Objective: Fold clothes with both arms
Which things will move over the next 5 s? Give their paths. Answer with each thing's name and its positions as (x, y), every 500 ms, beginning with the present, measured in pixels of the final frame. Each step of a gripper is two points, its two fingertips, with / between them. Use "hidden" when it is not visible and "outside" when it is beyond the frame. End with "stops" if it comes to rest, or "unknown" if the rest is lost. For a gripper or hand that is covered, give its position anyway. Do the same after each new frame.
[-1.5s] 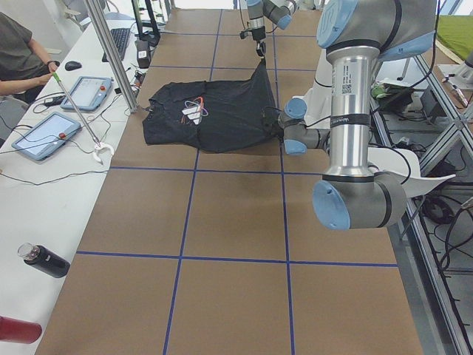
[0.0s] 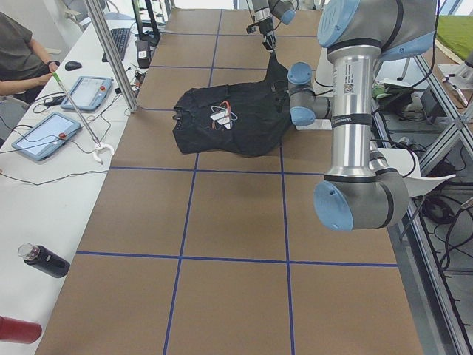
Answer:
black printed T-shirt: (234, 115) (226, 116) (219, 117) (216, 116) (213, 115) (210, 115) stops
robot's left gripper: (299, 111)/(299, 110) (270, 108)/(270, 108) (233, 113)/(233, 112) (208, 126)/(208, 125) (200, 129)/(200, 128) (198, 126)/(198, 125) (193, 134)/(193, 133) (189, 137)/(189, 136) (185, 141)/(184, 140) (182, 147)/(182, 147) (182, 139)/(182, 139)
robot's right gripper: (277, 55)/(277, 55) (253, 52)/(253, 52) (229, 50)/(229, 50) (214, 54)/(215, 54) (205, 57)/(205, 57) (198, 59)/(198, 59) (195, 61)/(195, 61) (192, 62)/(192, 62) (188, 63)/(188, 63) stops

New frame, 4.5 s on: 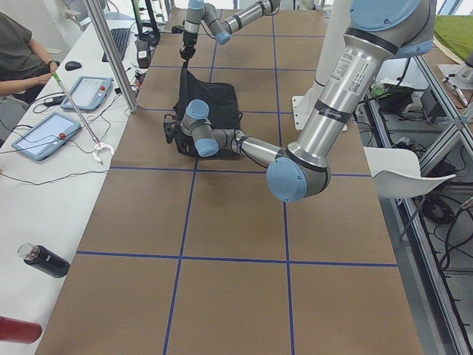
black printed T-shirt: (208, 117) (208, 117) (208, 118) (208, 120) (208, 121) (208, 121) (208, 121) (208, 121) (208, 121) (209, 120) (221, 119)
robot's left gripper: (182, 147)/(182, 147) (182, 139)/(182, 139) (183, 134)/(182, 134) (181, 140)/(179, 127) (181, 136)/(178, 118) (181, 131)/(178, 113) stops
robot's right gripper: (188, 65)/(188, 65) (187, 65)/(187, 65) (187, 66)/(187, 66) (187, 68)/(192, 67) (203, 72)/(211, 69) (225, 79)/(231, 75) (231, 85)/(236, 79) (230, 87)/(236, 81) (231, 88)/(234, 85) (235, 83)/(235, 83) (256, 78)/(256, 78)

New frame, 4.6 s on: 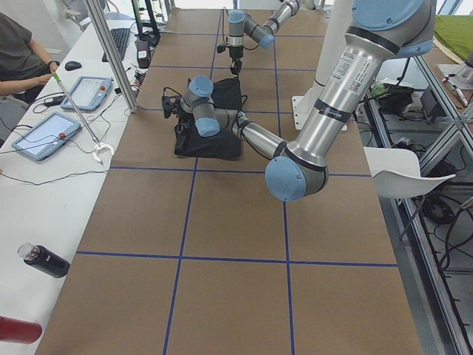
black printed T-shirt: (209, 120) (226, 118) (244, 117) (254, 116) (254, 116) (254, 116) (254, 116) (254, 116) (254, 116) (253, 115) (250, 113)
robot's left gripper: (179, 132)/(177, 114) (180, 132)/(177, 114) (180, 133)/(177, 115) (181, 133)/(179, 115) (199, 140)/(198, 122) (222, 152)/(220, 134) (236, 154)/(234, 137) (240, 157)/(239, 140) (243, 156)/(241, 140) (243, 148)/(242, 145) (240, 140)/(240, 139)
robot's right gripper: (238, 80)/(239, 80) (267, 81)/(267, 81) (297, 83)/(298, 83) (282, 80)/(287, 77) (256, 74)/(263, 71) (247, 73)/(254, 71) (244, 71)/(252, 69) stops

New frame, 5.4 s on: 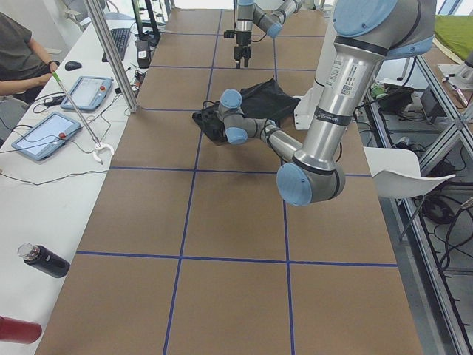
black printed T-shirt: (247, 111) (235, 113) (224, 114) (216, 116) stops
robot's left gripper: (221, 131)/(221, 131) (196, 128)/(196, 127) (176, 123)/(176, 122) (170, 127)/(170, 126) (170, 126)/(169, 116) (174, 122)/(173, 105) (177, 121)/(176, 104) (191, 132)/(190, 114) (202, 135)/(201, 116) (205, 137)/(204, 118) (205, 137)/(204, 119)
robot's right gripper: (240, 68)/(248, 66) (237, 65)/(244, 64) (234, 64)/(242, 63) (231, 61)/(239, 61) (228, 60)/(234, 60) (225, 50)/(230, 53) (230, 57)/(234, 59) (241, 77)/(245, 74) (250, 86)/(249, 78) (254, 92)/(250, 82) (256, 96)/(251, 85)

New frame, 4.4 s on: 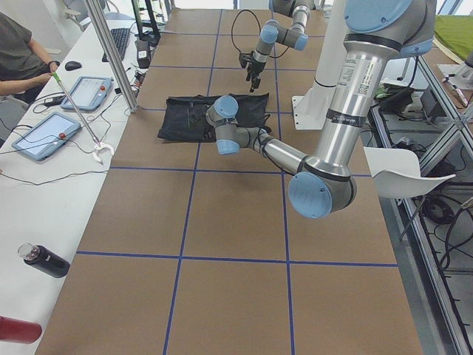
robot's right gripper: (253, 91)/(250, 80) (256, 95)/(251, 84) (256, 97)/(251, 87) (256, 99)/(251, 88) (255, 99)/(250, 88) (251, 97)/(247, 86) (245, 92)/(241, 81) (241, 86)/(238, 76) (243, 88)/(239, 78) (247, 93)/(243, 83) (248, 95)/(243, 85)

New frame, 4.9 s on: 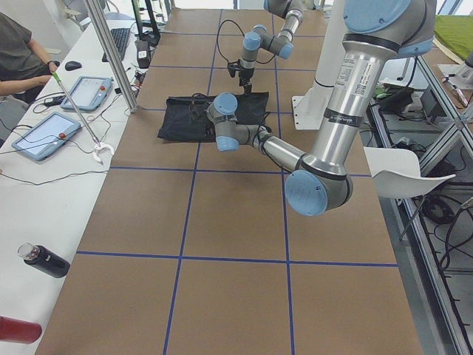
robot's right gripper: (248, 95)/(243, 85) (248, 96)/(244, 86) (247, 94)/(243, 84) (240, 86)/(237, 75) (239, 80)/(236, 71) (255, 86)/(250, 78) (262, 91)/(259, 84) (264, 94)/(260, 87) (262, 94)/(261, 91) (262, 93)/(261, 91) (260, 89)/(260, 89)

